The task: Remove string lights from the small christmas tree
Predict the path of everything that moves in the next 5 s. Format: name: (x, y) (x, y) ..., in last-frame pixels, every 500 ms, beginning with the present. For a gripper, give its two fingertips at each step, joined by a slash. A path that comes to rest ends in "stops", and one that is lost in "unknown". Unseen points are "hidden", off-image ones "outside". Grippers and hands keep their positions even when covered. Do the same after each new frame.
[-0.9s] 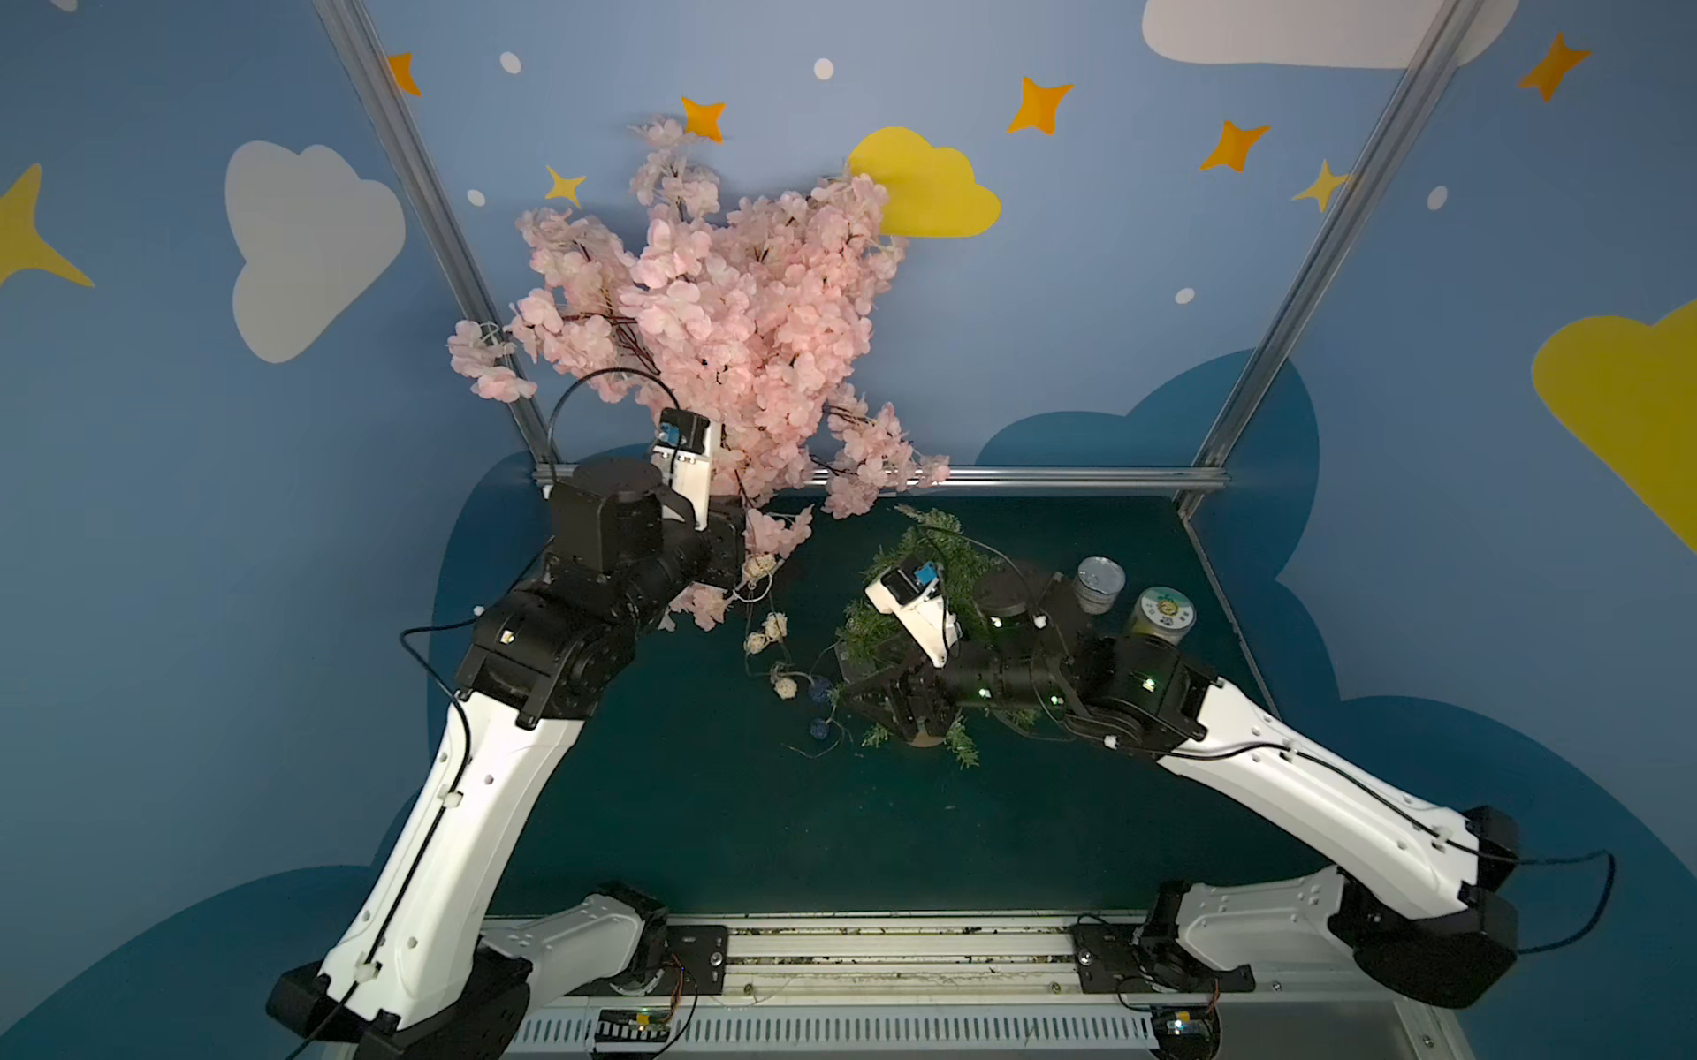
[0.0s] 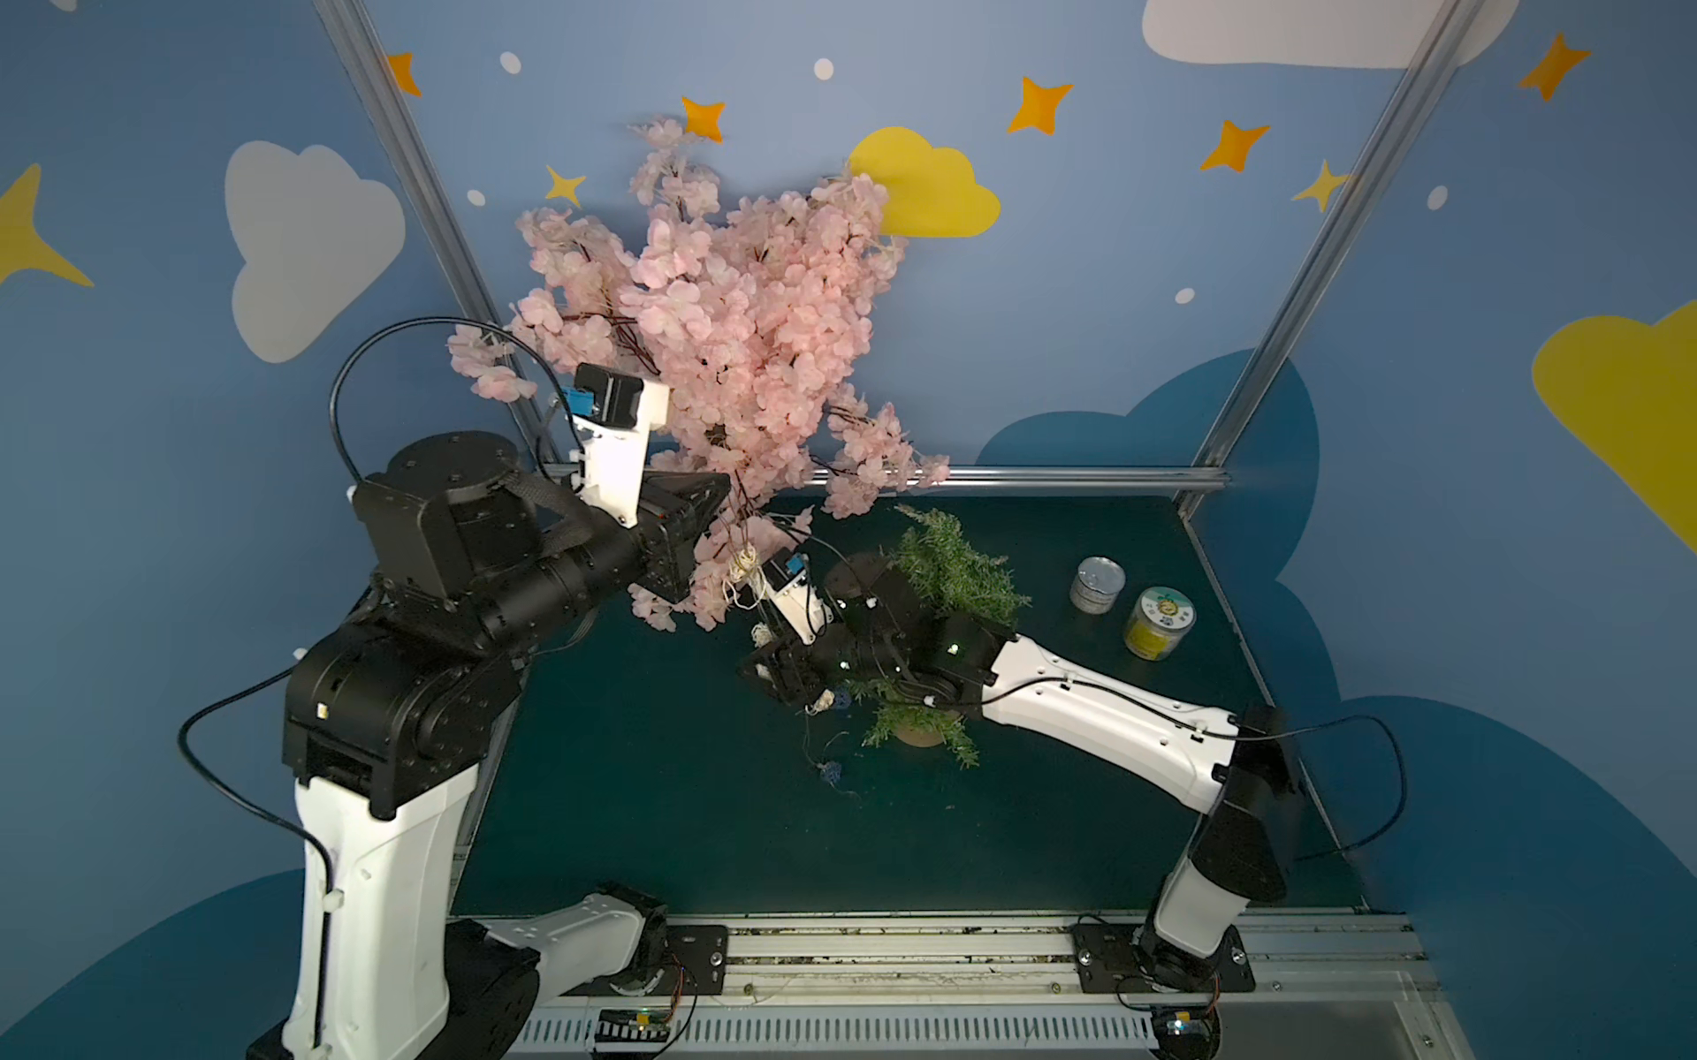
string lights with woven balls: (801, 676) (778, 683) (766, 662) (779, 647) (787, 643) (800, 633) (808, 622) (794, 622) (788, 620) (781, 623) (765, 620)
left gripper: (729, 480)/(724, 493) (712, 512)/(704, 538) (687, 533)/(682, 588) (711, 571)/(700, 620) (717, 642)/(698, 696) (729, 692)/(708, 747) (733, 673)/(714, 728) (792, 664)/(766, 710) (837, 638)/(811, 677) (821, 596)/(804, 634) (769, 590)/(761, 617)
right gripper: (745, 660)/(753, 676) (728, 662)/(736, 678) (697, 617)/(705, 633) (701, 584)/(706, 599) (708, 579)/(713, 592) (735, 567)/(741, 580) (748, 551)/(753, 564) (721, 554)/(727, 567) (711, 551)/(716, 564) (722, 560)/(727, 573) (742, 582)/(749, 595)

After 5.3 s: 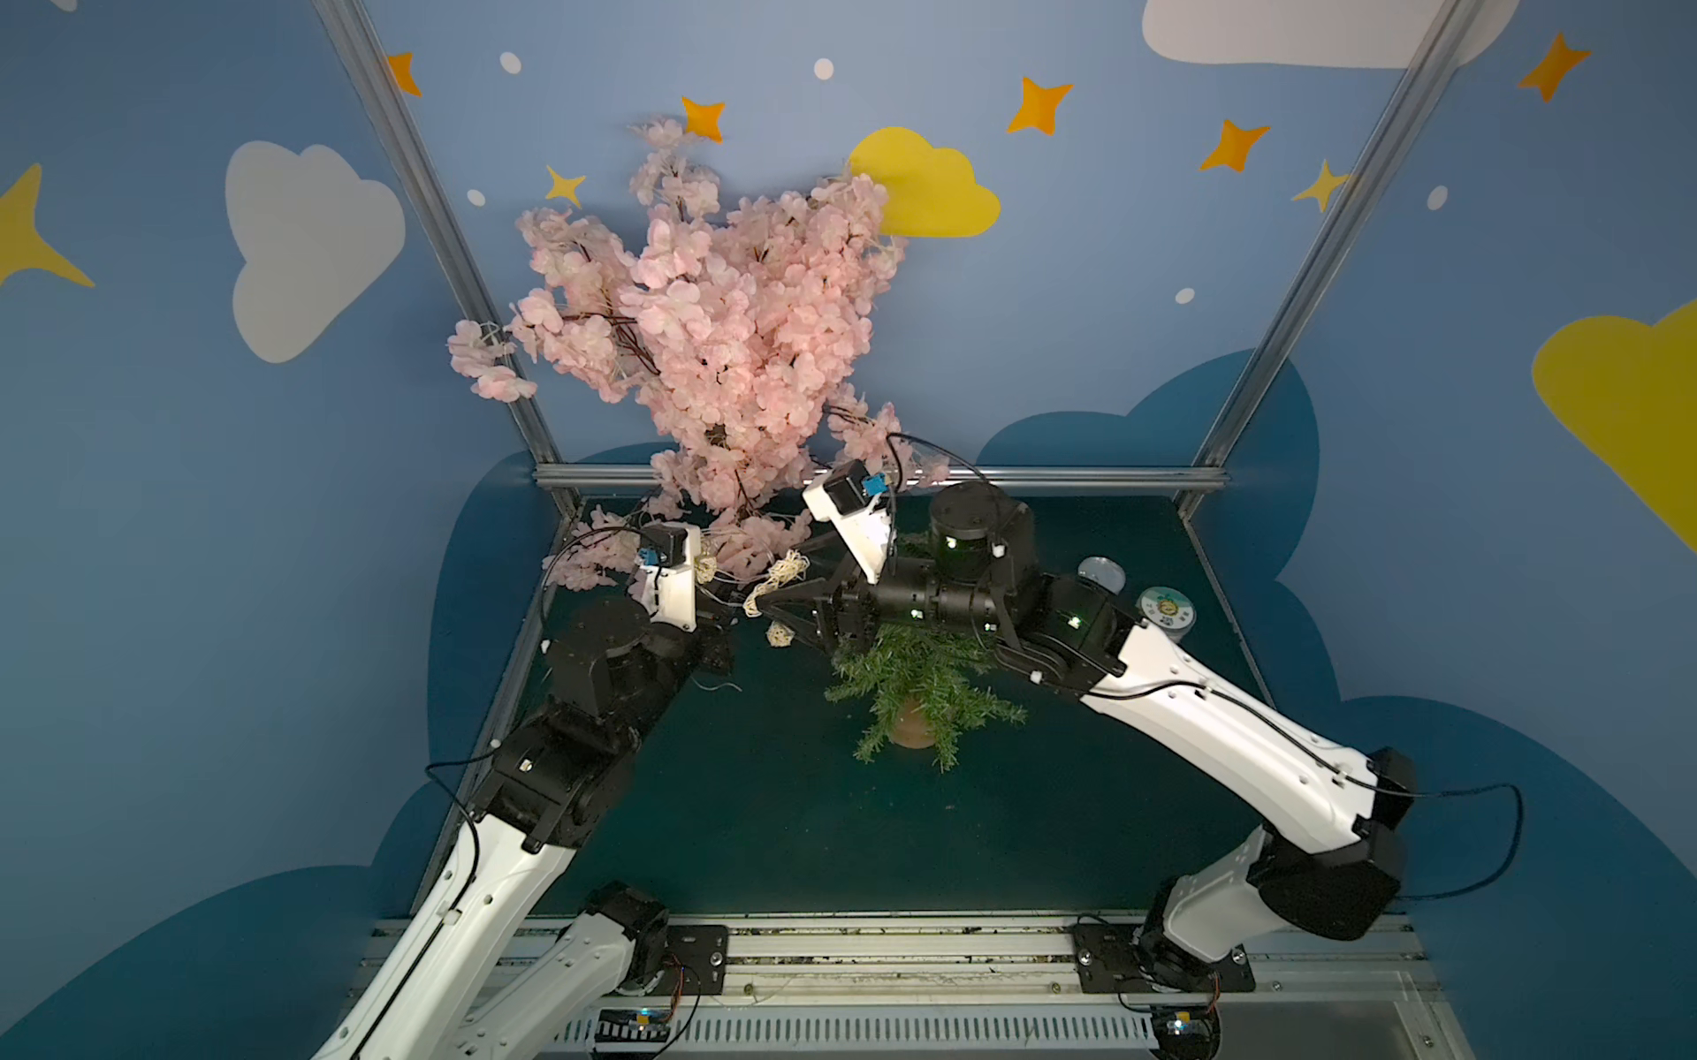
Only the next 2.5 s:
string lights with woven balls: (753, 615) (726, 620) (703, 649) (711, 692) (740, 753) (740, 753)
left gripper: (734, 602)/(732, 620) (695, 609)/(695, 628) (655, 623)/(655, 639) (676, 647)/(676, 662) (743, 666)/(739, 716) (739, 669)/(736, 712)
right gripper: (756, 596)/(764, 609) (809, 602)/(843, 551) (819, 639)/(827, 660) (870, 657)/(880, 678) (986, 630)/(1010, 613) (1051, 661)/(1056, 683)

